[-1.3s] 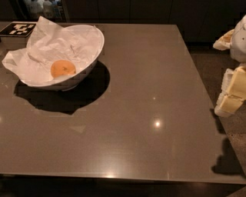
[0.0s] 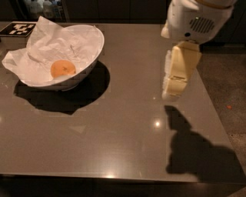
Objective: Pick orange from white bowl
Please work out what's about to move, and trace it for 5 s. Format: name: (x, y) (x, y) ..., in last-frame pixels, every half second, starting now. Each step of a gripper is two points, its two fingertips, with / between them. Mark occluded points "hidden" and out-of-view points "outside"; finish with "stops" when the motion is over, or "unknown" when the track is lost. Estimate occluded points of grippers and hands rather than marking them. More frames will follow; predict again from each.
robot gripper: (170, 97)/(163, 35) (158, 93)/(154, 30) (132, 84)/(132, 23) (99, 72)/(103, 15) (70, 66)/(79, 13) (66, 65)/(76, 13) (56, 62)/(71, 15) (43, 58)/(64, 19) (41, 59)/(60, 31) (47, 64)/(63, 43) (49, 70)/(64, 51)

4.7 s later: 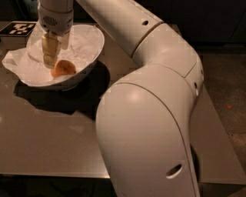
orange: (63, 71) (63, 71) (63, 71) (63, 71) (63, 71) (63, 70) (63, 70) (62, 67) (62, 63) (58, 61) (54, 60)
robot gripper: (49, 66)/(64, 47) (50, 71)/(64, 52) (51, 73)/(65, 54) (54, 74)/(66, 56) (58, 76)/(68, 58) (61, 76)/(70, 60) (64, 77)/(71, 63) (64, 75)/(71, 61) (65, 73)/(70, 59) (63, 72)/(67, 56) (63, 74)/(66, 56)

